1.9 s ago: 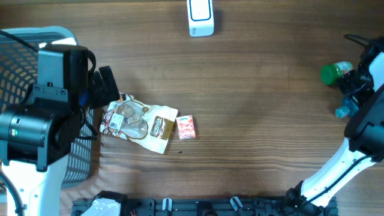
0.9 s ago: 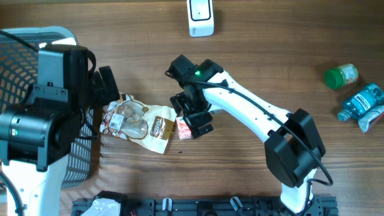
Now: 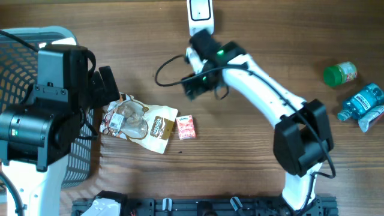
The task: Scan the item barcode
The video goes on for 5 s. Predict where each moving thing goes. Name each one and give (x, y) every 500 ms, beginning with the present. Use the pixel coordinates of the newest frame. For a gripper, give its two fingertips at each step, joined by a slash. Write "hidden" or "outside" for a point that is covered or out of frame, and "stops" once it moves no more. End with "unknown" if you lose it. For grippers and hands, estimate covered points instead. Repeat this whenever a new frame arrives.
small red and white packet: (186, 127) (186, 127) (186, 127) (185, 127) hidden (187, 118) hidden hidden hidden hidden hidden
robot's right gripper: (187, 91)/(209, 78) (208, 111)/(206, 85) (195, 135)/(189, 110) (189, 140)/(185, 114) (179, 132)/(181, 108) (170, 119)/(187, 102) (174, 125)/(189, 103) (178, 125)/(189, 109) (179, 123)/(190, 111) (175, 71)/(188, 77) (168, 68)/(177, 84)

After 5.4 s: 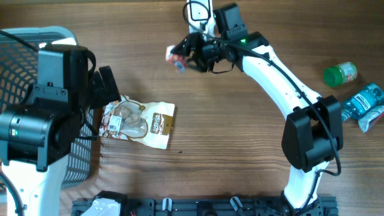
small red and white packet: (176, 58) (190, 12) (196, 5) (196, 5) hidden hidden (344, 93) stops
cream and brown snack pouch: (137, 122) (137, 122) (137, 122) (137, 122) (137, 122) (137, 122) (137, 122) (137, 122) (140, 118) (145, 112) (149, 107)
robot's left gripper: (62, 88)/(105, 77) (63, 88)/(106, 77) (63, 88)/(106, 77) (63, 88)/(106, 77) (63, 88)/(106, 77) (63, 88)/(106, 77) (63, 88)/(106, 77) (63, 97)/(106, 87) (73, 66)/(114, 55) (80, 65)/(119, 56) (81, 68)/(120, 58)
robot's right gripper: (173, 51)/(182, 61) outside (193, 4)/(207, 2) (191, 5)/(204, 3) outside (352, 61)/(365, 72) (347, 82)/(368, 105) (245, 49)/(263, 66) (177, 124)/(189, 137) (156, 118)/(164, 125) (173, 109)/(173, 109)

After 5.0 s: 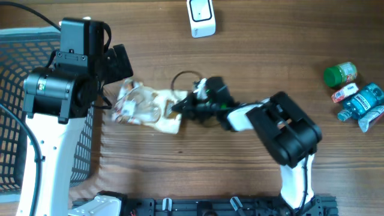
cream and brown snack pouch: (149, 107) (165, 107) (181, 107) (193, 107) (193, 107) (206, 104) (205, 110) (208, 106) (208, 108) (208, 110) (203, 111)
robot's left gripper: (81, 68)/(120, 58) (140, 70)/(170, 61) (148, 75)/(168, 60) (163, 91)/(177, 83) (173, 97)/(173, 97) (156, 92)/(156, 92) (168, 96)/(179, 86) (169, 95)/(179, 85) (174, 97)/(185, 88) (183, 102)/(195, 93) (184, 102)/(195, 92)
robot's right gripper: (173, 109)/(173, 109) (206, 106)/(206, 106) (216, 109)/(216, 109) (216, 110)/(216, 110) (216, 110)/(216, 110) (228, 110)/(229, 110) (227, 113)/(228, 113) (227, 103)/(227, 103) (228, 104)/(243, 109) (221, 101)/(227, 110) (215, 118)/(218, 122)

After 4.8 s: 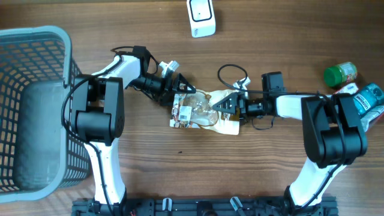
cream and brown snack pouch: (205, 111) (201, 111) (205, 106) (209, 104) (212, 102) (205, 95) (207, 98) (207, 95) (218, 96) (215, 93) (211, 90)
robot's left gripper: (183, 102)/(195, 92) (186, 103)/(198, 93) (188, 103)/(200, 94) (188, 100)/(197, 92) (197, 94)/(199, 93) (185, 91)/(185, 91) (190, 93)/(190, 93) (189, 94)/(191, 90) (191, 93)/(191, 93) stops
robot's right gripper: (214, 109)/(220, 118) (216, 120)/(216, 120) (222, 114)/(222, 114) (224, 108)/(224, 108) (226, 109)/(226, 109) (228, 103)/(237, 113) (211, 95)/(219, 107) (218, 99)/(218, 99) (232, 96)/(245, 114) (216, 98)/(222, 121) (231, 78)/(237, 97)

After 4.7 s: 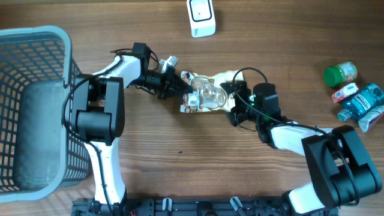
cream and brown snack pouch: (212, 92) (210, 89) (212, 87) (215, 85) (215, 85) (216, 85) (219, 85) (221, 87) (222, 88) (222, 86) (226, 83)
robot's left gripper: (192, 90)/(192, 90) (194, 90)/(194, 90) (196, 91)/(196, 91) (184, 100)/(199, 86) (176, 80)/(196, 73) (191, 81)/(199, 75) (200, 82)/(202, 80) (202, 84)/(204, 83) (204, 84)/(205, 83) (205, 84)/(205, 83) (198, 94)/(210, 75)
robot's right gripper: (223, 86)/(226, 108) (230, 78)/(237, 97) (223, 94)/(225, 99) (234, 95)/(234, 95) (231, 96)/(231, 97) (230, 96)/(230, 96) (222, 82)/(227, 102) (231, 76)/(234, 98) (231, 78)/(230, 101) (228, 84)/(228, 92) (227, 78)/(228, 81)

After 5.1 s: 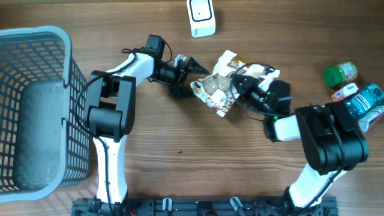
cream and brown snack pouch: (227, 82) (232, 74) (244, 52) (241, 31) hidden (210, 2) (190, 2) (187, 4) (187, 3) (189, 1) (350, 77)
robot's left gripper: (197, 93)/(208, 74) (182, 82)/(197, 65) (165, 59)/(187, 46) (131, 41)/(161, 31) (118, 42)/(150, 31) (118, 46)/(150, 35) stops
robot's right gripper: (232, 76)/(233, 79) (237, 67)/(239, 69) (245, 67)/(247, 67) (230, 13)/(236, 12) outside outside (180, 5)/(181, 0) (176, 6)/(178, 1) (176, 9)/(177, 4) (178, 2)/outside (373, 47)/(374, 47)

